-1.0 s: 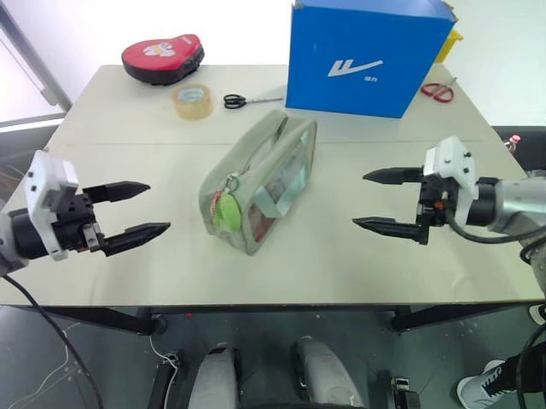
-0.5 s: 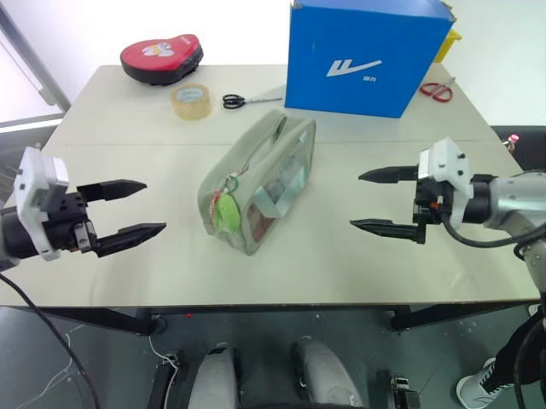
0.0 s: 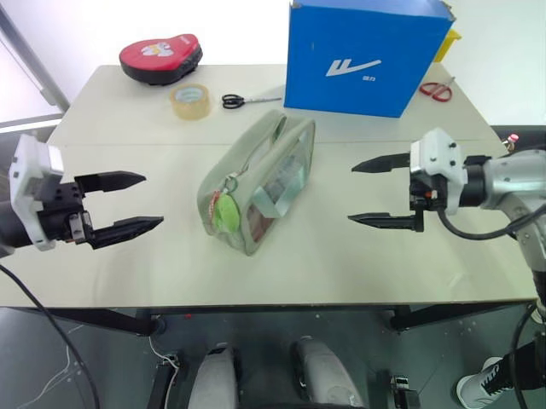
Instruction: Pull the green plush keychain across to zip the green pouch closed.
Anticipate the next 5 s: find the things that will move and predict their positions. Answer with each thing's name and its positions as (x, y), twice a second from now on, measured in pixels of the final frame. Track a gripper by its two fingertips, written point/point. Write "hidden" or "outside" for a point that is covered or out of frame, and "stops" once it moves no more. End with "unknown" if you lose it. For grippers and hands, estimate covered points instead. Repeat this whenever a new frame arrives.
green zippered pouch: (258, 181) (253, 182) (249, 181) (256, 176) (290, 172) (291, 170) (288, 173) (285, 173) (276, 172) (273, 170) (270, 171)
green plush keychain: (227, 210) (222, 212) (218, 210) (210, 189) (218, 155) (215, 151) (210, 160) (208, 161) (198, 160) (197, 152) (194, 156)
left gripper: (147, 178)/(164, 218) (157, 157)/(172, 201) (163, 132)/(179, 176) (163, 138)/(180, 183) (170, 141)/(185, 185) (178, 146)/(191, 188) (178, 158)/(192, 199) (178, 166)/(192, 204) (182, 153)/(196, 189) (200, 153)/(205, 166) (200, 160)/(205, 167)
right gripper: (351, 170)/(347, 217) (318, 133)/(321, 187) (258, 133)/(271, 175) (272, 147)/(271, 158) (293, 142)/(291, 154) (292, 146)/(289, 166) (298, 146)/(292, 181) (333, 142)/(328, 174) (342, 163)/(335, 173) (338, 161)/(331, 172) (337, 160)/(329, 170)

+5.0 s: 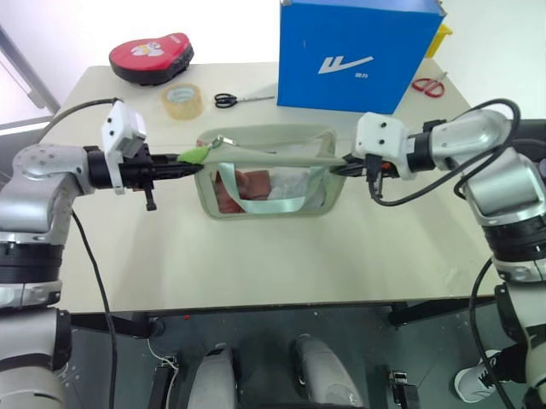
green zippered pouch: (270, 171) (269, 174) (269, 174) (268, 173) (266, 174) (266, 174) (266, 174) (272, 178) (272, 178) (269, 173) (270, 183)
green plush keychain: (194, 156) (192, 159) (194, 152) (251, 135) (249, 141) (250, 142) (249, 145) (253, 147) (256, 144) (381, 123) (362, 195)
left gripper: (200, 160)/(205, 167) (188, 147)/(197, 170) (190, 149)/(192, 153) (253, 136)/(255, 142) (228, 126)/(239, 168) (192, 155)/(202, 182) (200, 165)/(203, 171) (202, 165)/(206, 171) (203, 164)/(207, 171) (198, 169)/(202, 175) (198, 173)/(202, 178)
right gripper: (337, 160)/(329, 170) (334, 161)/(328, 171) (335, 160)/(328, 170) (333, 160)/(325, 170) (332, 160)/(324, 170) (332, 161)/(324, 172) (335, 160)/(325, 180) (267, 112)/(264, 163) (259, 135)/(256, 147) (384, 117)/(381, 121) (361, 189)/(357, 195)

